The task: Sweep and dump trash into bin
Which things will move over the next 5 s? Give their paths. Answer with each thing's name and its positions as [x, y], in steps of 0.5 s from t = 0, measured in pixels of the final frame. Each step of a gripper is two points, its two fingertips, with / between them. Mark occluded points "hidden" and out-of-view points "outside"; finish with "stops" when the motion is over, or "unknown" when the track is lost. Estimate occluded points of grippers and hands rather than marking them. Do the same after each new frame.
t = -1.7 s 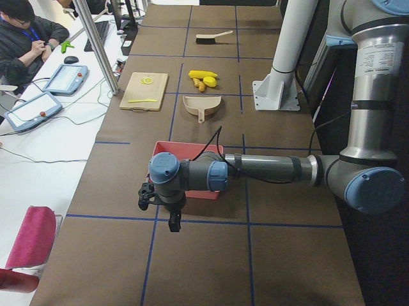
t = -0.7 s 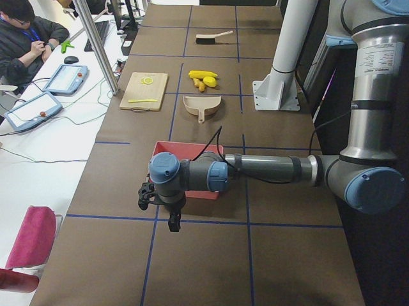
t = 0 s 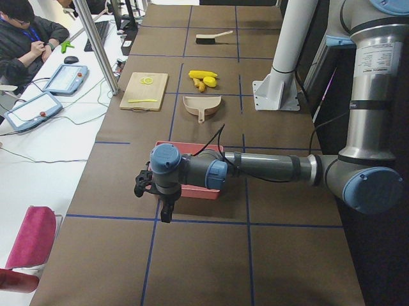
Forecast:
robot's left gripper: [169, 218]/[175, 196] [165, 193]/[174, 173] [167, 170]/[179, 153] [173, 149]/[185, 134] [176, 140]/[188, 126] [177, 139]/[190, 125] [176, 137]/[189, 123] [176, 137]/[189, 124] [180, 134]/[193, 122] [178, 118]/[194, 108] [183, 113]/[201, 110]
robot's right gripper: outside outside [203, 1]/outside [205, 10]/[207, 7] [215, 25]/[216, 21] [219, 34]/[220, 29] [221, 38]/[222, 32] [222, 39]/[223, 36] [222, 38]/[222, 36] [221, 36]/[221, 35] [216, 38]/[217, 36]

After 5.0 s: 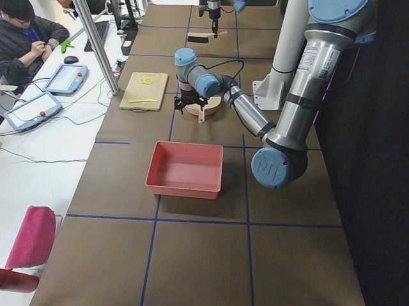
beige hand brush: [204, 36] [204, 38] [204, 40] [203, 41] [203, 41] [205, 43] [207, 46] [210, 48] [211, 54] [212, 61] [213, 67]
robot's left gripper: [183, 113]/[201, 110] [188, 113]/[204, 112] [189, 112]/[205, 111] [195, 115]/[211, 114] [195, 120]/[210, 119] [199, 119]/[207, 119] [199, 117]/[205, 117] [198, 115]/[204, 115] [199, 113]/[205, 112] stops
robot's right gripper: [216, 38]/[216, 36] [215, 41]/[215, 39] [215, 42]/[216, 40] [216, 42]/[216, 40] [215, 42]/[216, 41] [215, 42]/[216, 41] [217, 45]/[218, 43] [222, 48]/[222, 46] [224, 52]/[224, 50] [223, 60]/[223, 58] [224, 67]/[224, 64]

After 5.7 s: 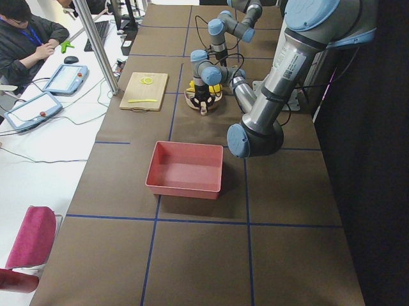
beige hand brush: [215, 76] [212, 79] [210, 83] [206, 82] [200, 72] [193, 56] [187, 42] [189, 33] [190, 25] [195, 25] [199, 25]
beige dustpan: [203, 100] [202, 100] [202, 101] [200, 101] [197, 100] [190, 96] [184, 97] [180, 118] [176, 138] [177, 156] [177, 166]
yellow corn cob: [203, 85] [202, 89] [202, 92] [200, 94] [196, 93] [189, 90] [183, 91] [177, 111] [172, 131] [174, 148] [175, 157]
tan ginger root: [196, 91] [196, 95] [197, 98] [196, 100] [193, 99] [187, 97] [182, 98] [179, 120] [177, 141] [178, 159] [177, 166]
yellow lemon-shaped toy food: [215, 89] [214, 92] [213, 95] [212, 97] [211, 96] hidden hidden hidden [190, 135] [192, 150] [193, 158]
robot's left gripper: [202, 112]/[207, 112] [201, 113]/[206, 113] [200, 113]/[205, 113] [199, 112]/[205, 112] [199, 113]/[205, 112] [198, 109]/[204, 108] [192, 110]/[198, 108] [191, 128]/[197, 125] [198, 156]/[205, 151] [203, 174]/[209, 169] [202, 192]/[209, 188]
robot's right gripper: [226, 75]/[226, 73] [226, 83]/[225, 81] [223, 88]/[223, 86] [220, 85]/[220, 83] [216, 76]/[216, 74] [208, 60]/[208, 58] [198, 44]/[199, 43] [196, 32]/[196, 30] [203, 27]/[203, 25] [208, 26]/[209, 24] [211, 26]/[211, 24]

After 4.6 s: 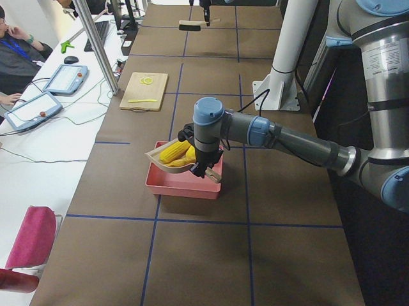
beige hand brush: [196, 25] [199, 25] [203, 25] [205, 26] [207, 27] [208, 30] [209, 33] [210, 36] [211, 38] stops
beige dustpan: [177, 159] [177, 167] [176, 174] [176, 175] [176, 173] [175, 170] [174, 168] [173, 165] [172, 153] [175, 135] [186, 105]
yellow corn cob: [174, 151] [175, 158] [175, 164] [181, 163] [189, 159] stops
tan ginger root: [178, 163] [177, 167] [176, 171] hidden hidden hidden hidden [169, 173] stops
yellow lemon-shaped toy food: [192, 153] [194, 159] [195, 165] [201, 172] [209, 179] stops
robot's left gripper: [203, 177]/[209, 173] [201, 194]/[208, 190] [197, 188]/[205, 185] [195, 185]/[204, 184] [193, 180]/[201, 179] [189, 175]/[198, 174] [188, 173]/[196, 172] [187, 172]/[196, 171] [186, 169]/[194, 168] [184, 144]/[192, 144] [188, 120]/[196, 120]
robot's right gripper: [209, 26]/[209, 24] [212, 26]/[212, 24] [215, 26]/[215, 24] [216, 26]/[217, 24] [219, 27]/[219, 25] [218, 33]/[218, 31] [220, 35]/[220, 33] [221, 36]/[222, 34] [221, 36]/[222, 31] [217, 32]/[218, 27] [209, 24]/[211, 19]

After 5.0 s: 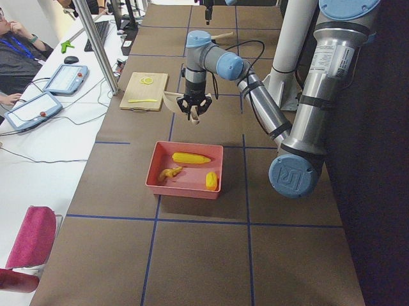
beige dustpan: [187, 105] [193, 104] [199, 103] [199, 105] stops
robot's left gripper: [188, 120]/[196, 120] [192, 115]/[198, 115] [195, 118]/[200, 118] [195, 118]/[201, 118] [196, 117]/[202, 117] [196, 115]/[207, 115] [191, 111]/[206, 110] [180, 118]/[197, 113] [154, 131]/[171, 124] [153, 176]/[165, 161] [162, 210]/[169, 190]
robot's right gripper: [208, 24]/[211, 19] [204, 20]/[207, 15] [202, 20]/[205, 15] [202, 20]/[205, 16] [203, 20]/[205, 15] [203, 20]/[205, 16] [203, 20]/[205, 15] [202, 20]/[204, 15] [201, 17]/[202, 12] [201, 10]/[201, 5] [204, 6]/[203, 2]

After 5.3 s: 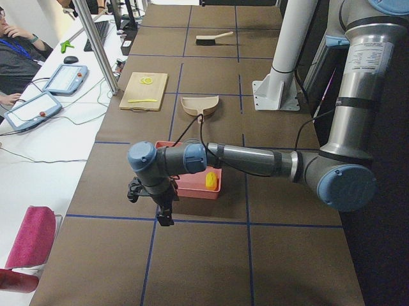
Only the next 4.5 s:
robot's left gripper: [172, 224]/[177, 202] [181, 231]/[183, 208] [178, 221]/[181, 199] [178, 224]/[182, 202] [179, 231]/[184, 209] stops

